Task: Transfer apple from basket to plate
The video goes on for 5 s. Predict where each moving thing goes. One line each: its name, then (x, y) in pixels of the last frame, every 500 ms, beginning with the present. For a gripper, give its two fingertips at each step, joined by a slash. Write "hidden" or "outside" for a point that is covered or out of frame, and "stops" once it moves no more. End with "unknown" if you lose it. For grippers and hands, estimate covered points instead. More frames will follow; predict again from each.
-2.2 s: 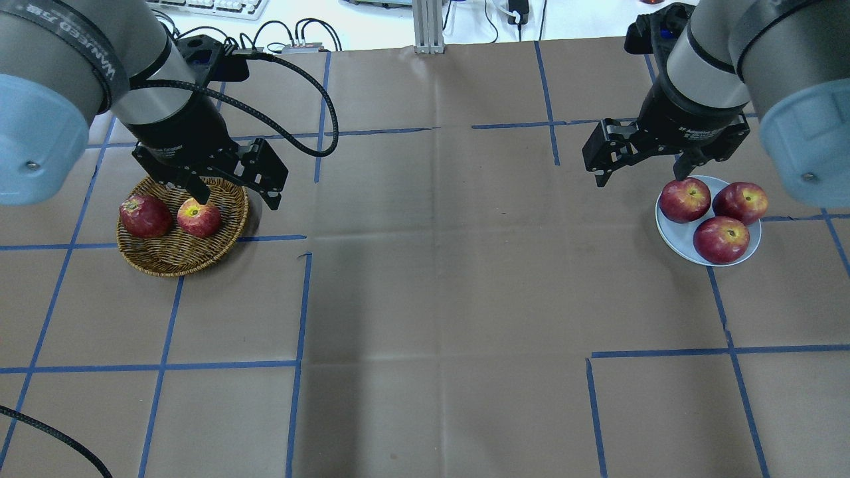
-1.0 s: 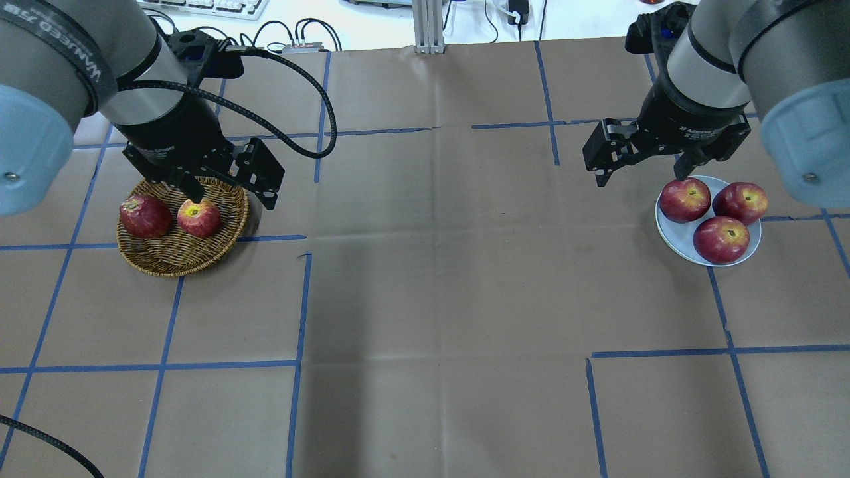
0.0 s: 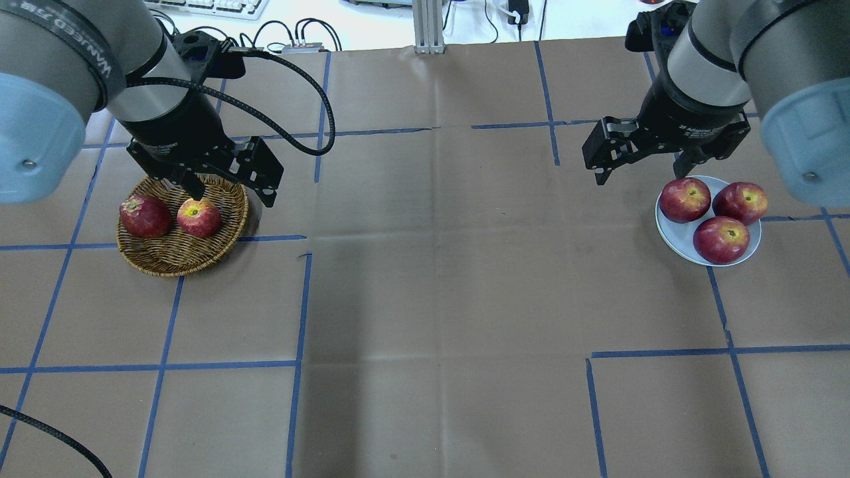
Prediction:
red-yellow apple: (198, 218) (198, 218) (198, 218) (198, 218) (198, 218) (198, 218) (198, 217) (197, 216) (204, 209) (247, 197) (349, 202)
robot's left gripper: (203, 192)/(268, 197) (188, 166)/(245, 171) (175, 172)/(222, 181) (171, 180)/(211, 193) (170, 192)/(208, 206) (174, 197)/(212, 209) (182, 213)/(220, 224) (186, 218)/(220, 227) (190, 211)/(212, 216) (237, 196)/(263, 198) (339, 207)/(365, 205)

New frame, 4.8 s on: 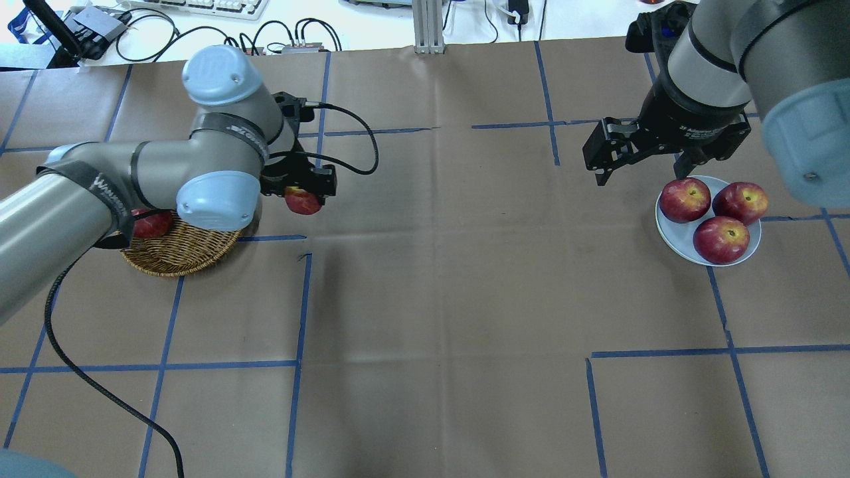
red-yellow apple: (304, 197) (403, 209) (437, 223) stops
robot's left gripper: (292, 199)/(319, 199) (389, 213)/(415, 210) (421, 226)/(446, 224) (424, 229)/(449, 227) (417, 229)/(453, 225) (407, 210)/(454, 205) (354, 181)/(411, 175) (270, 181)/(337, 182) (231, 194)/(300, 197) (212, 200)/(280, 207) (189, 201)/(255, 207)
robot's right gripper: (602, 177)/(675, 173) (603, 178)/(675, 174) (602, 178)/(674, 174) (602, 178)/(674, 174) (602, 178)/(674, 174) (602, 179)/(674, 174) (603, 179)/(675, 175) (589, 174)/(660, 172) (494, 169)/(556, 170) (430, 190)/(482, 194) (413, 212)/(460, 214)

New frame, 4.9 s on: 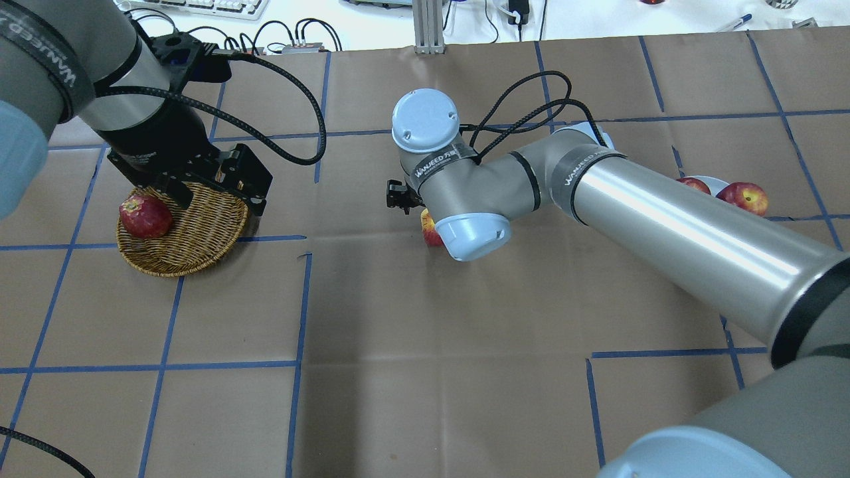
red-yellow apple: (438, 224) (437, 226) (438, 222) (460, 197) (576, 177) (688, 182) (735, 195) (744, 199) (739, 198) stops
robot's left gripper: (192, 200)/(259, 207) (188, 201)/(254, 208) (196, 202)/(262, 210) (197, 205)/(263, 213) (198, 209)/(264, 216) (199, 210)/(265, 218) stops
robot's right gripper: (413, 208)/(461, 210) (418, 228)/(461, 230) (425, 224)/(457, 226) (444, 197)/(477, 199) (553, 180)/(590, 178) (665, 187)/(703, 182) (723, 201)/(758, 194) (719, 209)/(753, 203) (712, 207)/(747, 201) (708, 194)/(758, 186) (676, 148)/(729, 136)

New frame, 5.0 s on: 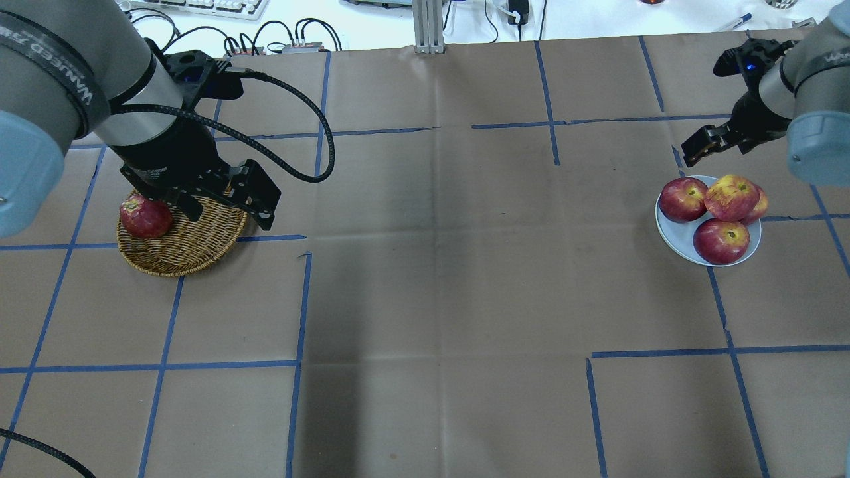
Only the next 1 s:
robot's right gripper: (671, 146)/(725, 134) (607, 153)/(670, 144) (596, 159)/(665, 152)

